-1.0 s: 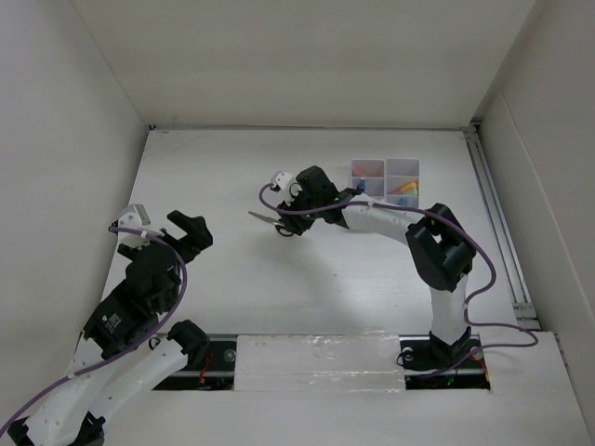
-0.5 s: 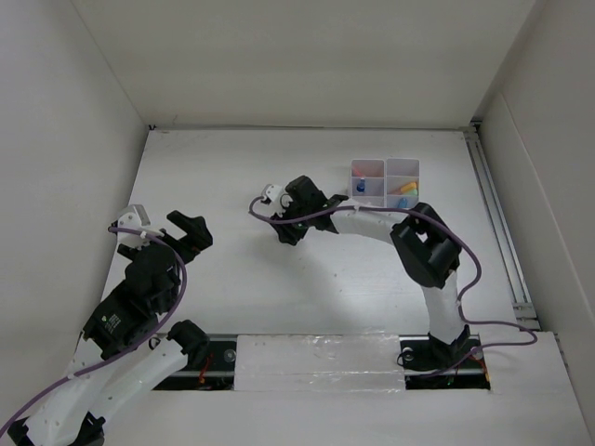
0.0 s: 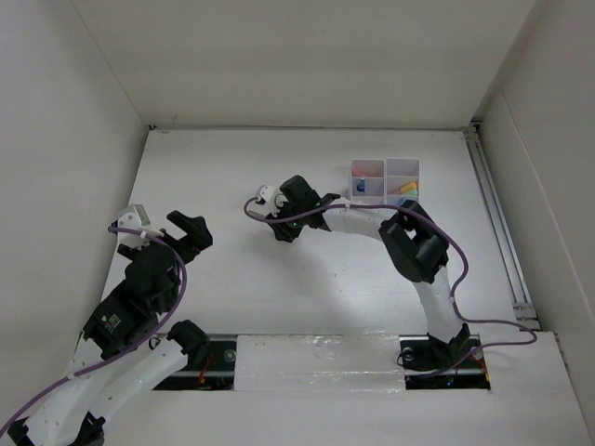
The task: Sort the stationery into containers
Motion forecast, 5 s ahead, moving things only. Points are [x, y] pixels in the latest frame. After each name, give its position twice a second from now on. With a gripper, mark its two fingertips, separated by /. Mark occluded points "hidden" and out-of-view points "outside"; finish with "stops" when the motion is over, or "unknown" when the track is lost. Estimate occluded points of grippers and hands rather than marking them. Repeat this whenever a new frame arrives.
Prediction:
black-handled scissors: [271, 222] [266, 224] [286, 200] [322, 186] [350, 182] [356, 183] [359, 182] [363, 183] [362, 185] [361, 183] [372, 178]
robot's right gripper: [277, 239]/[280, 233] [279, 236]/[279, 236] [301, 224]/[301, 224] [340, 197]/[340, 197] [359, 199]/[359, 199] [361, 204]/[361, 204] [363, 202]/[363, 202] [367, 203]/[367, 203] [365, 202]/[365, 202] [359, 205]/[359, 205] [365, 197]/[365, 197]

